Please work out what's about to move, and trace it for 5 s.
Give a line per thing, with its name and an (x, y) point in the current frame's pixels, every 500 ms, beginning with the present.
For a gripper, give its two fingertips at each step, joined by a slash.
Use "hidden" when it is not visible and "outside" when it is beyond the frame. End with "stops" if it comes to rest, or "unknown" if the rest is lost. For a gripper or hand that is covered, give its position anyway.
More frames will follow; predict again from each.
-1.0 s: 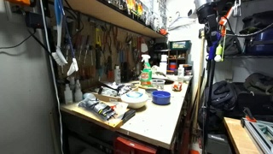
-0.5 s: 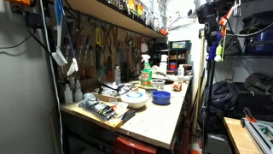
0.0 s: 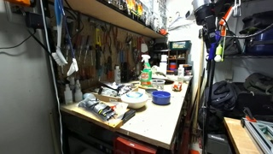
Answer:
dark blue bowl: (161, 98) (161, 98) (161, 98) (161, 98) (161, 98) (161, 98) (162, 98) (157, 96) (151, 81) (139, 78) (135, 85)
gripper: (209, 49)/(213, 44) (187, 71)/(187, 74) (181, 76)/(180, 82) (174, 80)/(166, 87) (176, 83)/(166, 89) (181, 89)/(168, 94) (176, 99)/(169, 101) (168, 97)/(167, 97) (161, 83)/(160, 83) (146, 81)/(145, 81) (145, 89)/(144, 89)

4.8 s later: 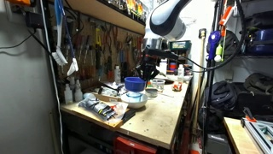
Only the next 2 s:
gripper: (145, 87)/(144, 87) (144, 89)/(143, 89) (145, 91)/(144, 91) (145, 91)/(141, 91) (150, 80)/(138, 80)

